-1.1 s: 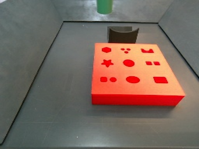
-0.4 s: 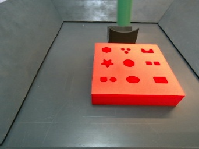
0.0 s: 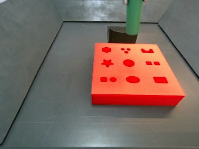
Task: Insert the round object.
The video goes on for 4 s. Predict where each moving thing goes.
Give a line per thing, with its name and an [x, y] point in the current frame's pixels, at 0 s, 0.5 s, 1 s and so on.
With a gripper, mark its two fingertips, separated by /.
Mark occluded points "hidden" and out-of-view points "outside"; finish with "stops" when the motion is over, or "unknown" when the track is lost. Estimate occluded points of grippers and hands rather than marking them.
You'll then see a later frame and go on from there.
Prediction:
green cylinder: [134, 15] [144, 22] [144, 29] [142, 36] [139, 43] [132, 48] [132, 48] [131, 54] [130, 59]
gripper: [142, 0]/[125, 3] [152, 15]/[136, 17] [152, 23]/[136, 24] [154, 27]/[139, 27] [146, 39]/[132, 39] [140, 44]/[126, 43] [140, 44]/[126, 43] [140, 48]/[127, 46] [136, 58]/[124, 56]

